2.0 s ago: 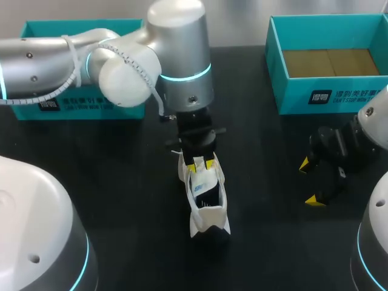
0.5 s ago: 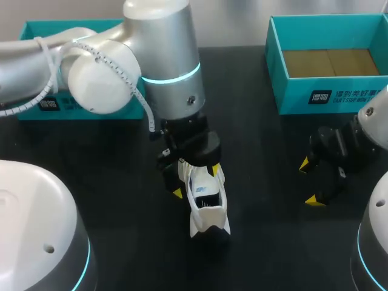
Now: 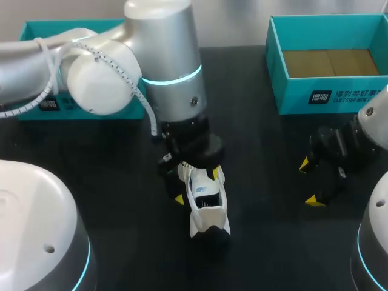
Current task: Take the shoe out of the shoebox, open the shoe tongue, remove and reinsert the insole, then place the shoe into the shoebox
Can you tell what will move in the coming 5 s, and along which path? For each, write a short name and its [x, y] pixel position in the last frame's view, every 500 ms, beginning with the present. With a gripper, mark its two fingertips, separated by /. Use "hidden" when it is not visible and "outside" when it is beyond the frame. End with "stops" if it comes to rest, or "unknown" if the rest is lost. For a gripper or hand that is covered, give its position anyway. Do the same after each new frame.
beige sneaker: [203, 186] [203, 186] [203, 186] [203, 186] [203, 186] [203, 186] [203, 181] [201, 158] [198, 130] [195, 102] [183, 81]
robot's left gripper: [210, 182]/[181, 203] [204, 185]/[190, 213] [200, 195]/[205, 226] [207, 204]/[216, 237] [213, 213]/[221, 245] [210, 219]/[219, 251] [213, 228]/[216, 238] [215, 223]/[217, 229] [208, 182]/[209, 187] [193, 146]/[194, 151] [193, 143]/[193, 148]

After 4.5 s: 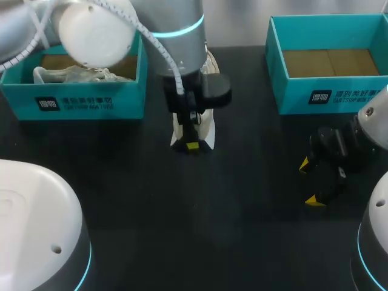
beige sneaker: [195, 102] [183, 81] [172, 61] [130, 18] [105, 7] [90, 5] [75, 4] [59, 2] [49, 2] [51, 2] [57, 5]
robot's left gripper: [193, 146]/[194, 151] [193, 143]/[193, 148] [172, 101]/[173, 106] [131, 51]/[132, 56] [104, 35]/[104, 39] [103, 30]/[103, 34] [74, 22]/[75, 26] [54, 15]/[53, 18] [30, 12]/[27, 15] [32, 13]/[27, 15] [18, 16]/[12, 17]

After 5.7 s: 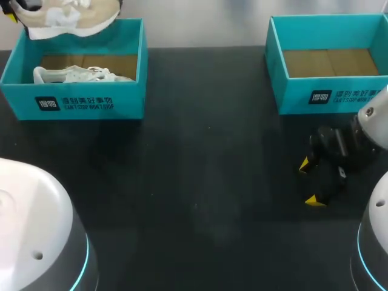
beige sneaker: [67, 12] [67, 19] [74, 26] [80, 37] [82, 45] [87, 48] [90, 50] [92, 52] stops
robot's left gripper: [24, 23]/[18, 24] [24, 27]/[18, 27] [36, 38]/[30, 39] [37, 40]/[32, 40] [39, 48]/[34, 48] [44, 53]/[39, 52] [49, 54]/[43, 54] [53, 56]/[48, 56] [53, 60]/[48, 60] [60, 59]/[39, 59] [60, 46]/[32, 47]

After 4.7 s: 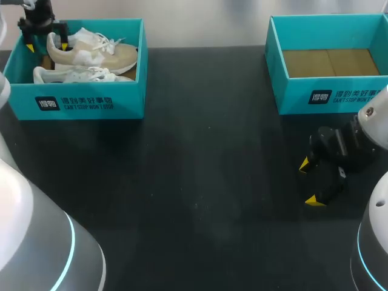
white sneaker with black logo: [84, 87] [84, 87] [84, 87] [84, 87] [84, 87] [84, 87] [84, 87] [84, 87] [83, 85] [80, 78] [75, 65]
robot's left gripper: [63, 54]/[37, 55] [57, 43]/[29, 44] [47, 53]/[17, 54] [45, 62]/[14, 63] [47, 69]/[17, 71] [53, 82]/[24, 83] [56, 91]/[27, 91] [52, 95]/[32, 95] [43, 96]/[36, 96] [36, 87]/[30, 87] [31, 73]/[25, 73]

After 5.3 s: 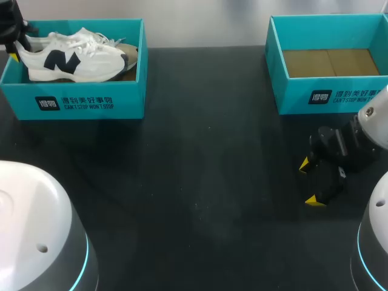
white sneaker with black logo: [73, 58] [65, 35] [61, 32] [65, 61] [70, 89] [74, 118] [109, 150] [138, 176] [151, 178] [179, 183] [194, 194]
robot's left gripper: [26, 64]/[21, 64] [19, 41]/[13, 42] [9, 36]/[2, 36] [4, 63]/outside [14, 111]/[7, 111] [13, 121]/[6, 121] [43, 145]/[36, 144] [79, 172]/[72, 172] [83, 174]/[76, 174] [117, 184]/[110, 185] [141, 194]/[135, 195]

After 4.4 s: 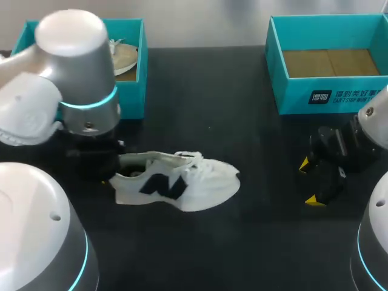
white sneaker with black logo: [176, 181] [191, 192] [206, 203] stops
robot's left gripper: [111, 182]/[104, 183] [136, 194]/[130, 194] [147, 199]/[141, 199] [154, 199]/[140, 199] [162, 185]/[127, 191] [135, 177]/[101, 195] [123, 179]/[93, 204] [110, 171]/[92, 204] [104, 173]/[96, 206] [102, 186]/[100, 217] [108, 185]/[106, 214]

